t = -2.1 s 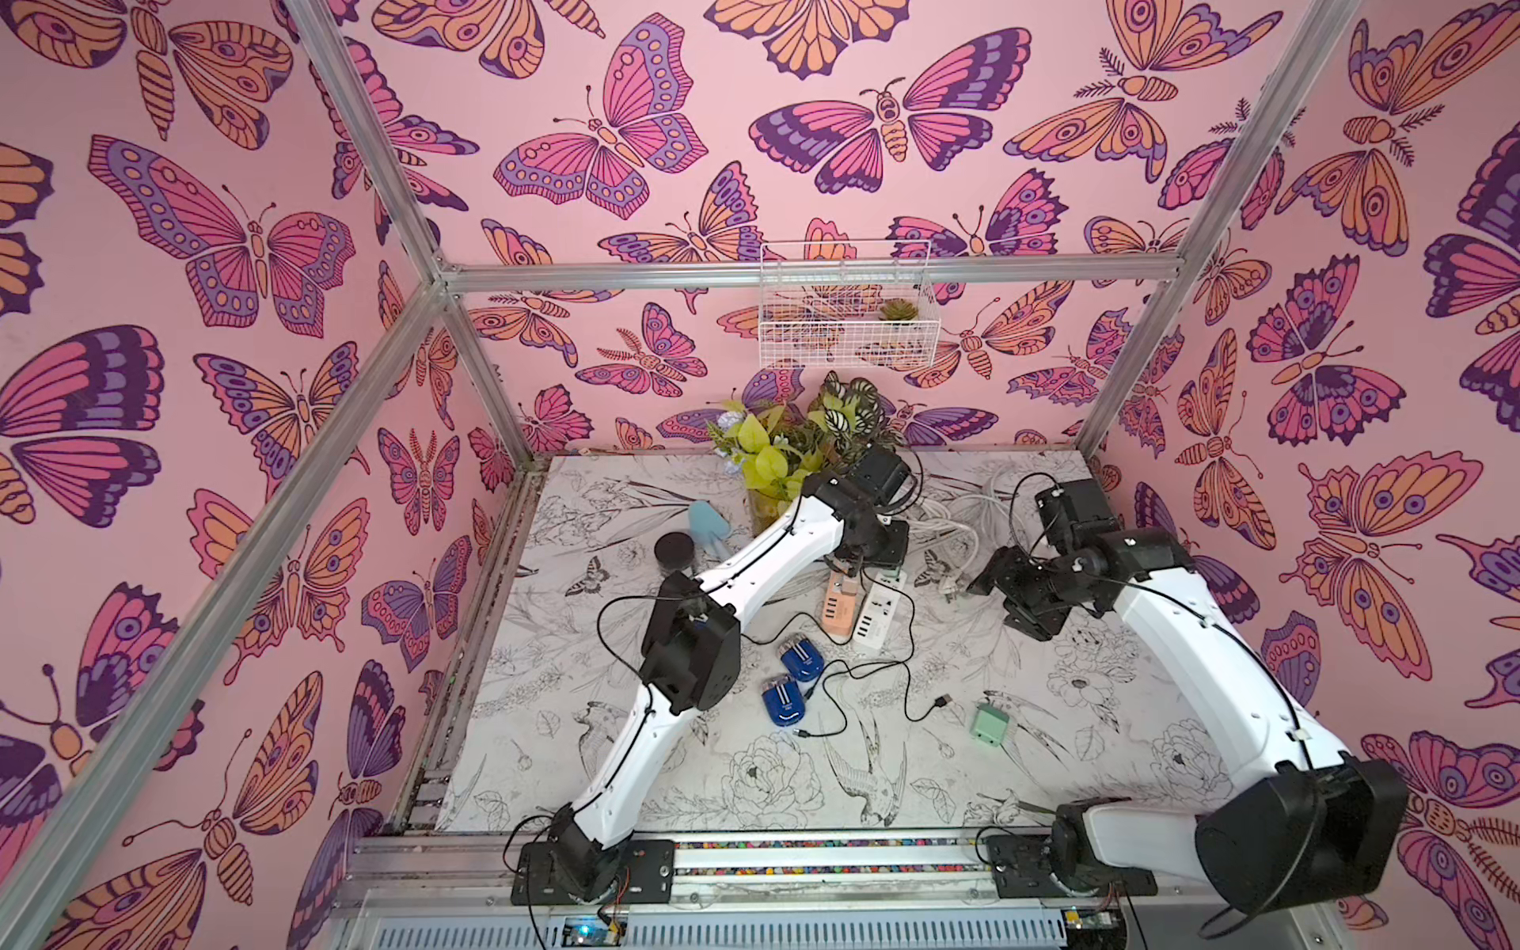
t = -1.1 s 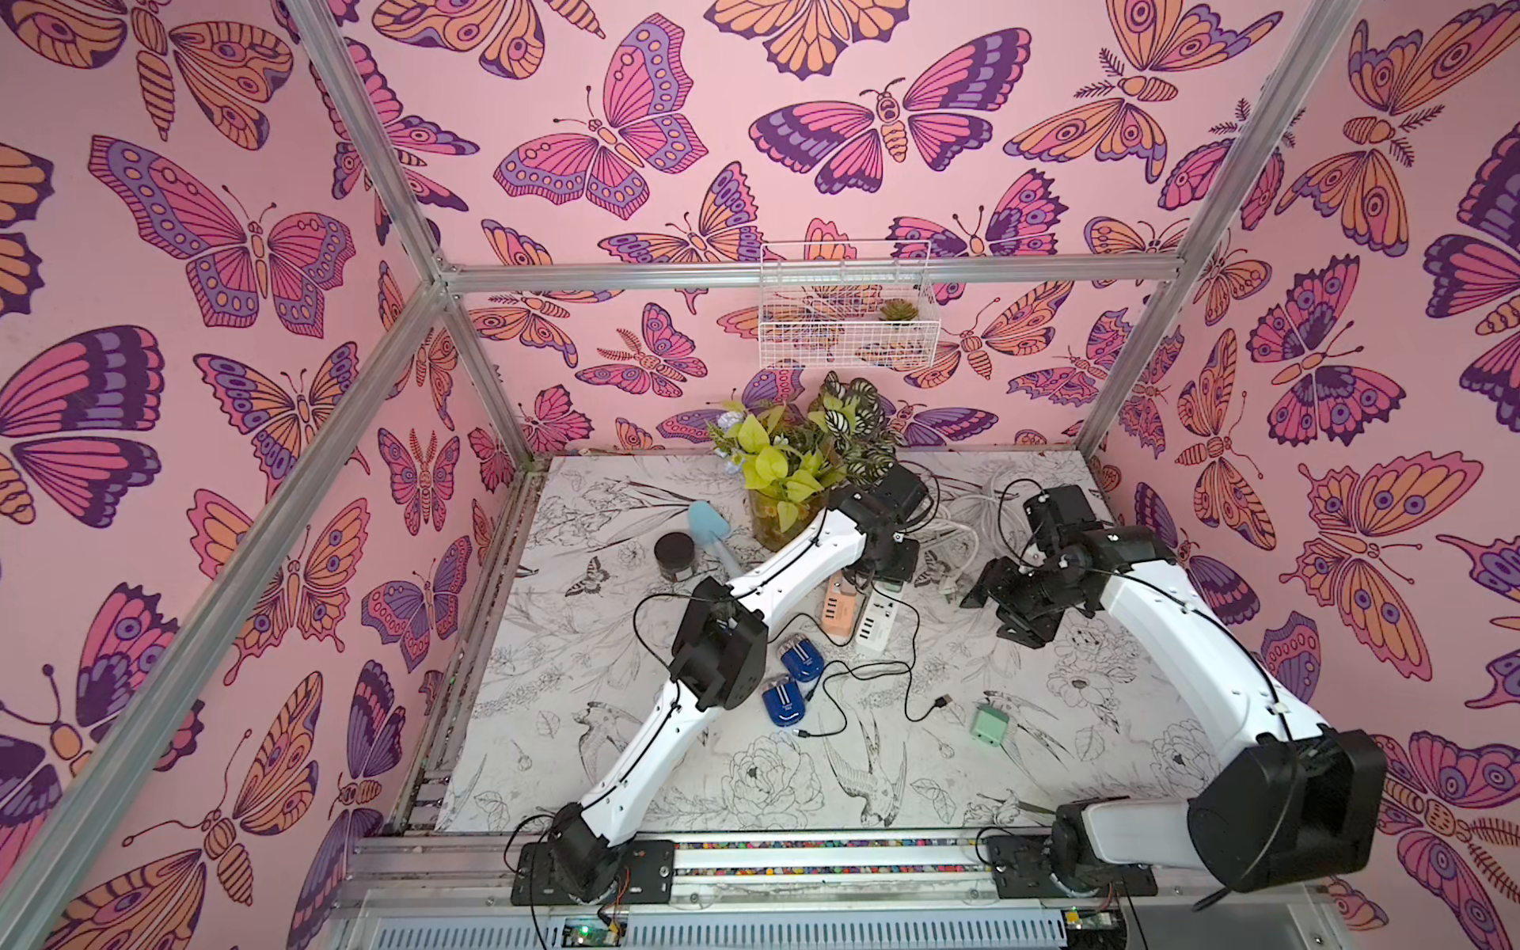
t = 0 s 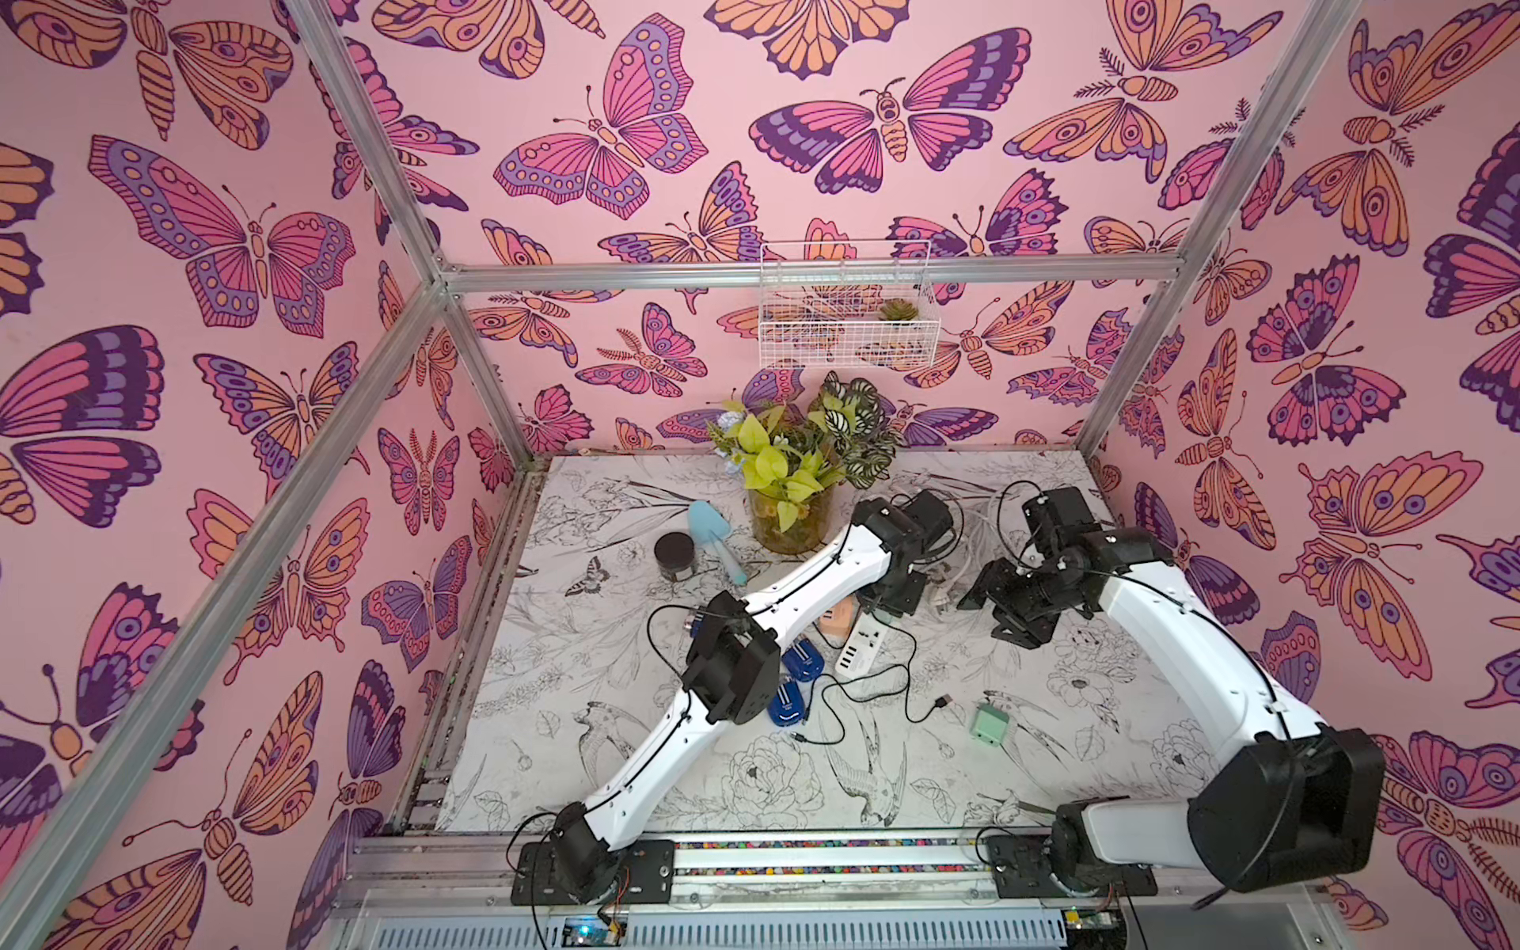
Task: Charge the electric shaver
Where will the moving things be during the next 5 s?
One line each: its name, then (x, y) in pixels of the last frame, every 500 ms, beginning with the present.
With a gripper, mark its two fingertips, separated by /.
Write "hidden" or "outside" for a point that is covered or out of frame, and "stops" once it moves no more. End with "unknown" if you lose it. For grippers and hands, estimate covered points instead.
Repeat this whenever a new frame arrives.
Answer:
robot's left gripper: (883, 607)/(898, 613) (883, 612)/(898, 618) (882, 610)/(900, 617) (895, 574)/(925, 578) (791, 594)/(817, 587) (763, 639)/(787, 628) (758, 674)/(777, 661) (739, 671)/(756, 656) stops
robot's right gripper: (959, 605)/(990, 632) (961, 611)/(992, 638) (963, 613)/(995, 640) (957, 667)/(984, 680) (907, 681)/(937, 682) (895, 671)/(917, 674) (895, 677)/(919, 680) (841, 698)/(862, 688) (839, 701)/(858, 689) (844, 722)/(864, 703) (842, 724)/(858, 702)

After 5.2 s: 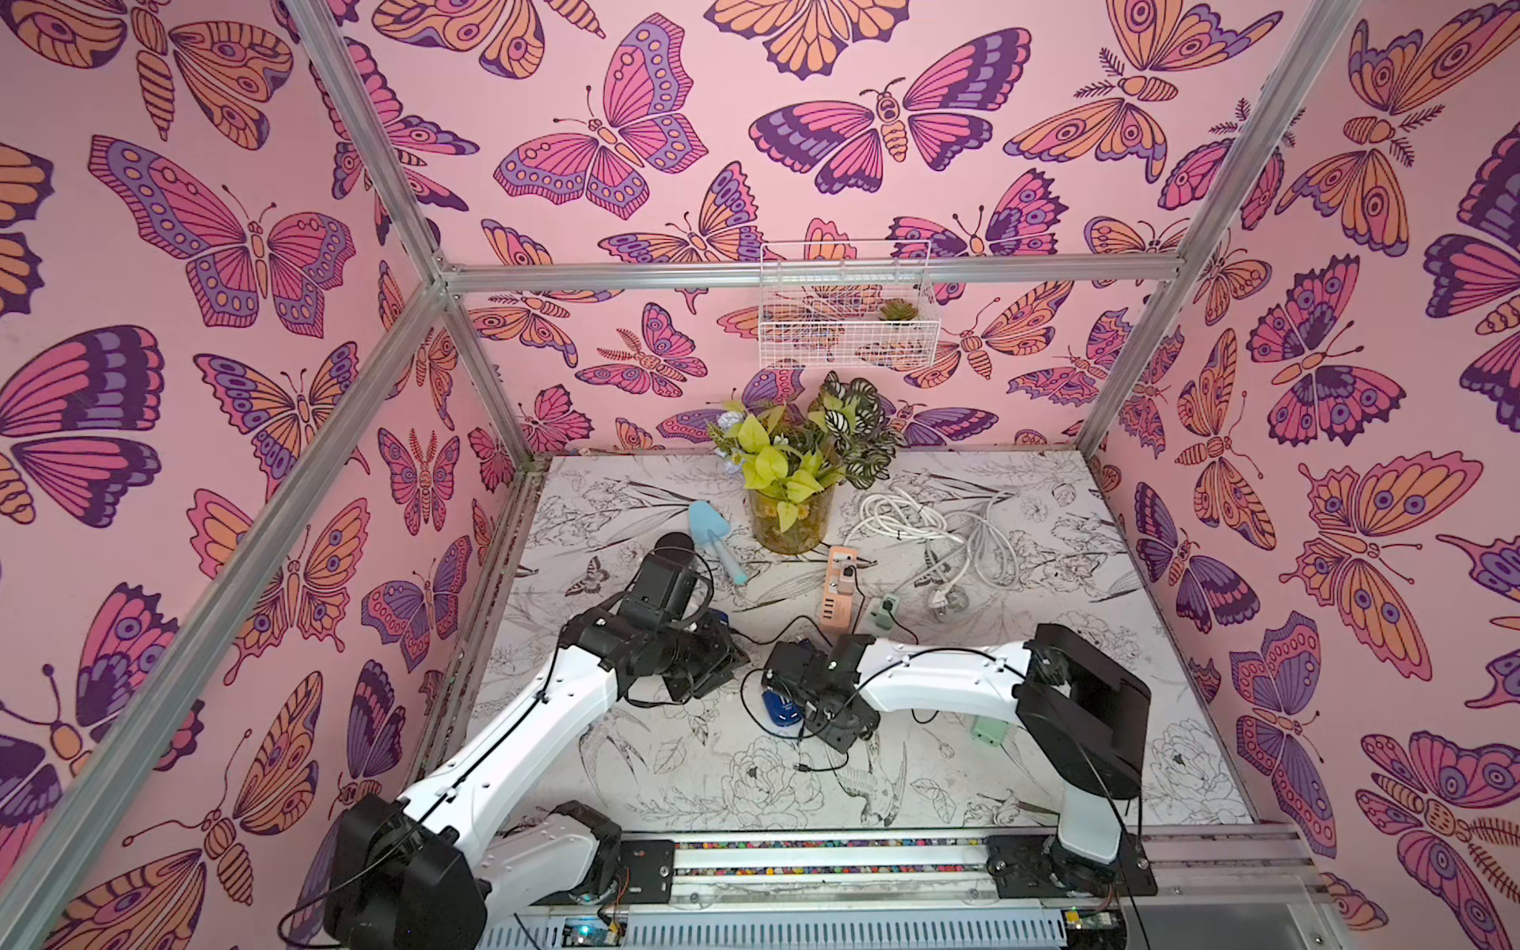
black charging cable: (888, 677) hidden hidden (851, 608) (850, 608) (849, 612) (845, 615) (842, 610) (847, 603) stops
robot's left gripper: (732, 673)/(748, 658) (738, 670)/(755, 652) (775, 638)/(776, 588) (794, 605)/(788, 569) (784, 595)/(782, 584) (788, 579)/(787, 577) (779, 562)/(778, 559) (810, 507)/(809, 504) (814, 512)/(813, 509) stops
robot's right gripper: (839, 726)/(852, 707) (848, 704)/(849, 703) (858, 623)/(859, 622) (841, 600)/(842, 600) (843, 605)/(845, 605) (840, 615)/(841, 615) (844, 603)/(865, 607) (824, 524)/(832, 552) (814, 514)/(815, 534) (827, 518)/(828, 527) (828, 522)/(828, 524)

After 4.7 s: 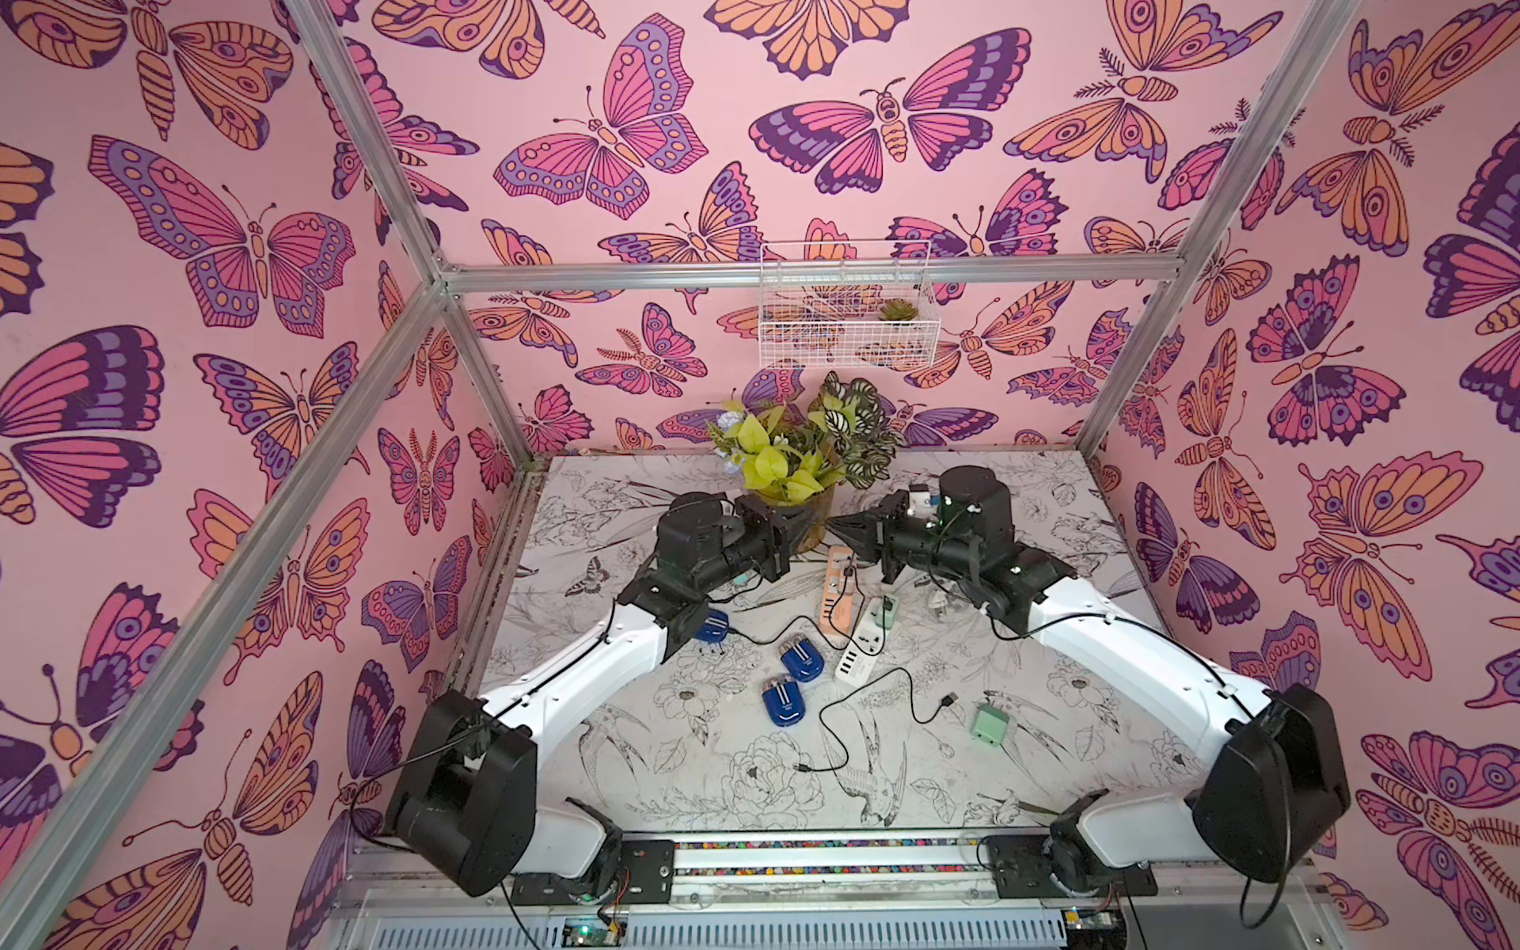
robot's left gripper: (815, 511)/(815, 508) (814, 518)/(814, 509) (811, 518)/(811, 511) (809, 531)/(809, 523) (810, 528)/(810, 519) (809, 537)/(810, 526) stops

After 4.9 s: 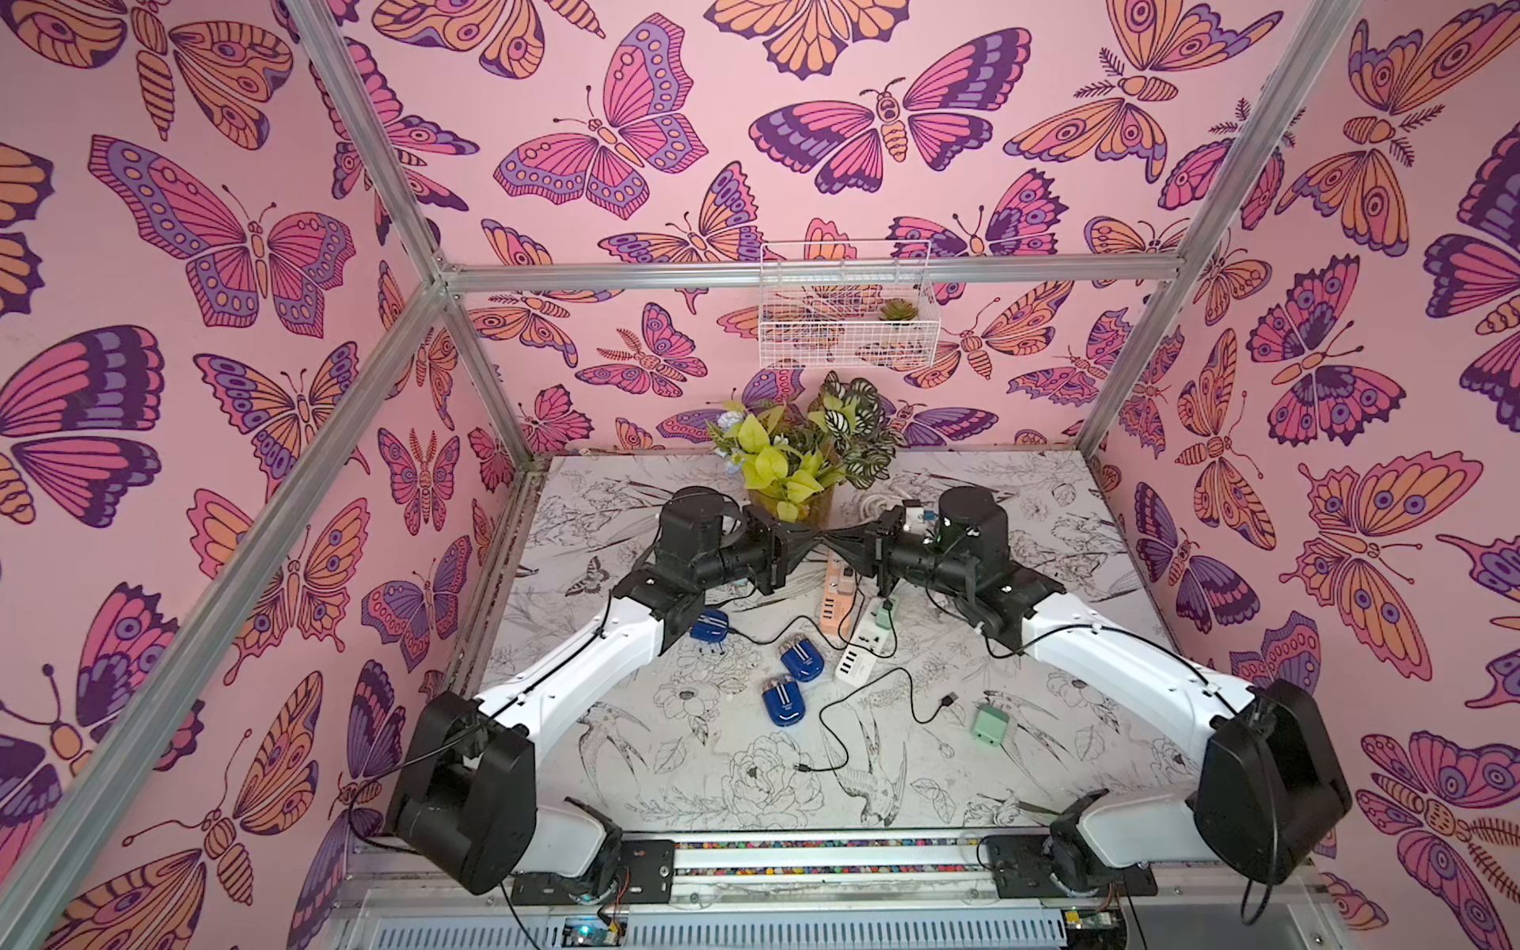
blue electric shaver: (803, 660) (803, 660) (803, 660) (803, 660) (802, 661) (800, 663) (800, 663) (798, 657) (781, 617) (767, 600) (758, 589)
black charging cable: (857, 606) (861, 610) (887, 623) (908, 632) (917, 634) (917, 634) (919, 634) (919, 633) (919, 627) (885, 628) (862, 629)
robot's left gripper: (820, 536)/(821, 530) (817, 543)/(819, 530) (768, 631)/(782, 601) (774, 667)/(806, 640) (785, 672)/(819, 649) (781, 672)/(812, 649) (779, 672)/(807, 649) (779, 671)/(804, 650) (765, 631)/(785, 598) (754, 624)/(757, 585) (757, 614)/(757, 575)
robot's right gripper: (823, 535)/(823, 537) (827, 536)/(827, 538) (865, 566)/(866, 567) (888, 581)/(889, 582) (896, 593)/(897, 595) (898, 591)/(899, 592) (902, 589)/(902, 590) (902, 593)/(902, 594) (895, 576)/(896, 577) (840, 574)/(841, 575) (806, 574)/(807, 575)

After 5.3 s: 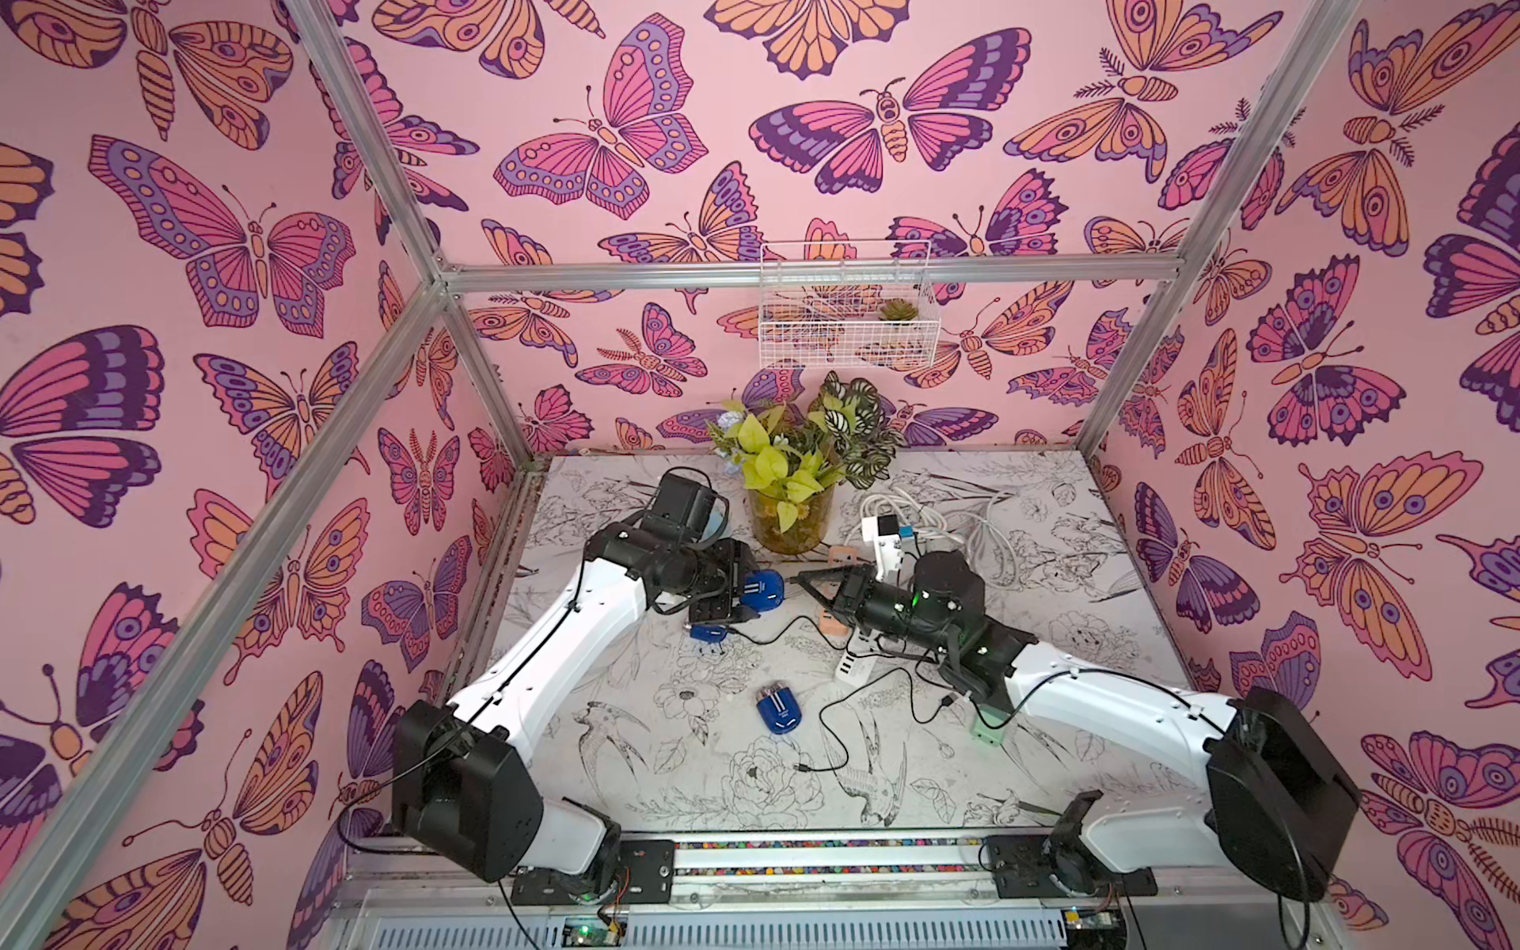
blue electric shaver: (758, 589) (760, 589) (760, 588) (760, 587) (760, 587) (759, 589) (752, 585) (755, 579) (737, 598) (705, 636) (686, 671)
black charging cable: (857, 629) (853, 629) (851, 629) (850, 629) (847, 629) (845, 629) (840, 629) (840, 627) (830, 630) (813, 639) (805, 661)
robot's left gripper: (757, 614)/(758, 575) (758, 613)/(759, 574) (759, 611)/(760, 572) (758, 610)/(758, 571) (760, 612)/(760, 573) (760, 613)/(760, 575) (754, 608)/(752, 570) (752, 602)/(749, 564) (756, 603)/(752, 564) (696, 663)/(691, 626) (681, 696)/(678, 660)
robot's right gripper: (799, 577)/(800, 578) (796, 580)/(797, 581) (795, 581)/(795, 582) (792, 580)/(793, 581) (793, 582)/(794, 582) (789, 582)/(790, 583) (780, 579)/(781, 580) (778, 572)/(779, 574) (821, 584)/(840, 596) (847, 580)/(868, 591) (849, 579)/(869, 592)

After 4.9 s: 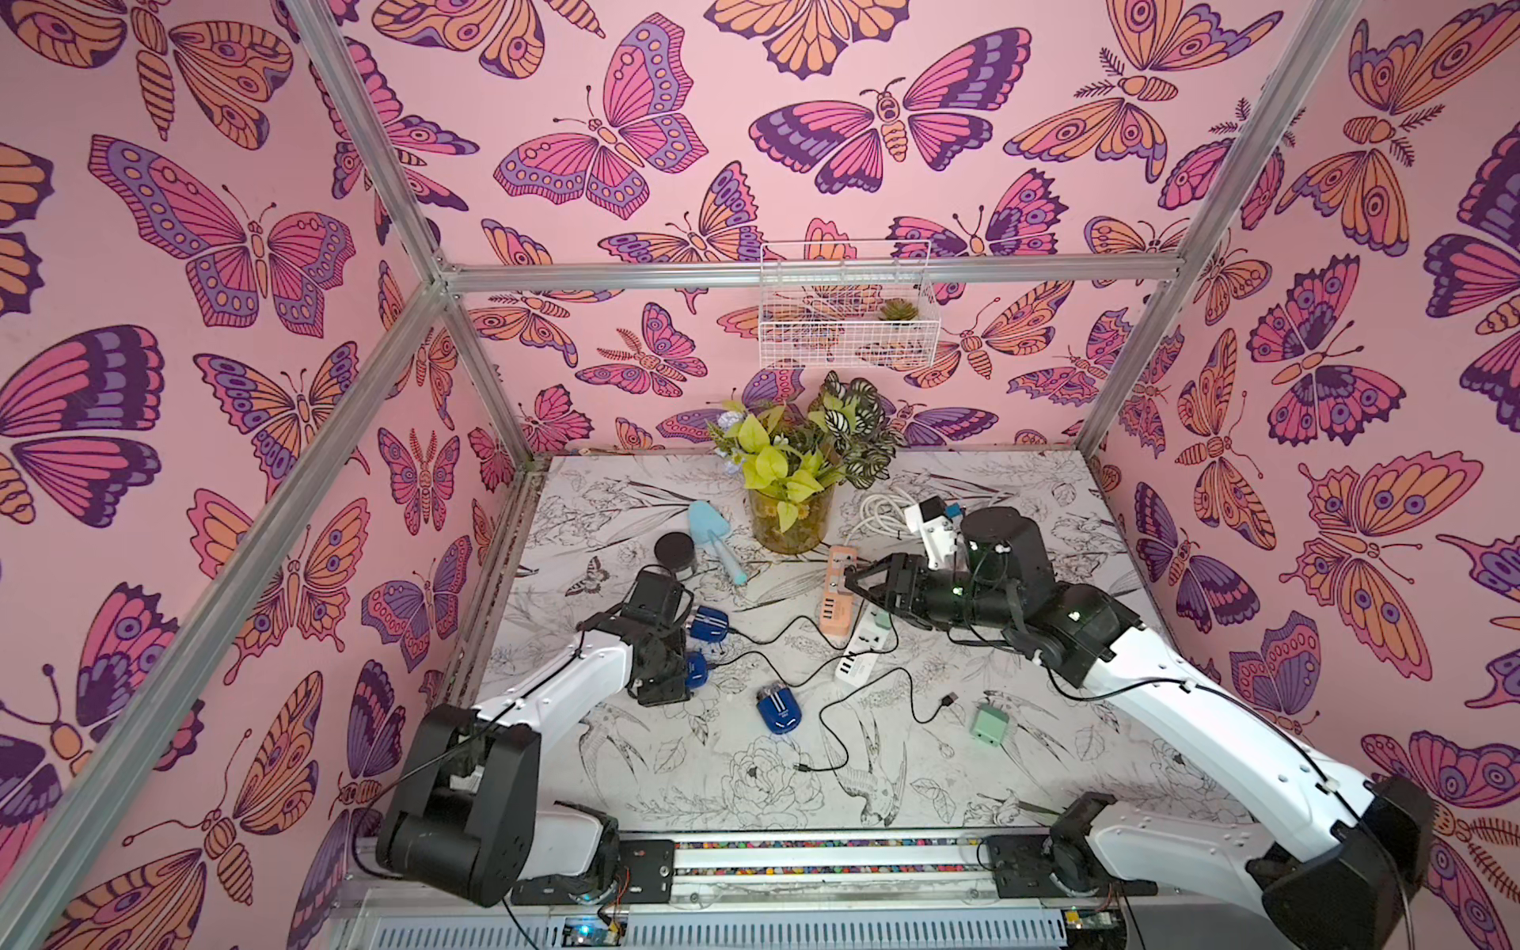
black USB cable: (872, 710) (872, 710) (872, 710) (872, 710) (872, 710) (872, 710) (869, 693) (863, 668) (856, 658) stops
robot's left gripper: (680, 692)/(677, 657) (678, 698)/(677, 663) (679, 694)/(678, 645) (690, 650)/(706, 603) (711, 641)/(737, 608) (722, 632)/(744, 606) (780, 595)/(804, 561) (881, 623)/(896, 582) (915, 610)/(920, 588) (920, 599)/(920, 597) (911, 598)/(912, 597)
robot's right gripper: (847, 581)/(868, 593) (852, 577)/(874, 589) (891, 582)/(914, 599) (955, 673)/(977, 695) (936, 690)/(950, 707) (937, 714)/(938, 715) (948, 647)/(948, 648) (933, 609)/(933, 610) (928, 604)/(928, 605) (923, 598)/(923, 599) (938, 582)/(939, 624)

